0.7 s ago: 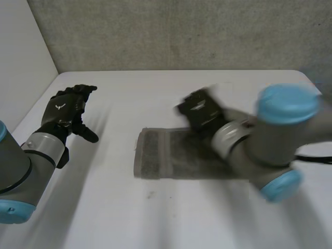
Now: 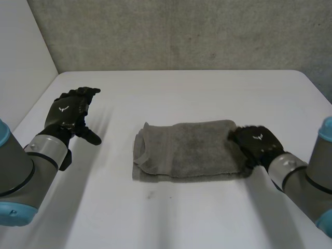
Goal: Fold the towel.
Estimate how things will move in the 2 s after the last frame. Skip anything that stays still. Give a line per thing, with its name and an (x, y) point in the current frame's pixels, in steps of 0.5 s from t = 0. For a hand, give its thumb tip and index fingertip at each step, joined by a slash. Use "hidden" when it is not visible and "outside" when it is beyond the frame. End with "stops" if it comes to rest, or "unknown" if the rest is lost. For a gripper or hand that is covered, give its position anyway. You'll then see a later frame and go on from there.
right robot hand: (244, 170)/(229, 137) (239, 167)/(227, 137) (235, 164)/(226, 137) (238, 162)/(232, 140) (246, 160)/(242, 145)

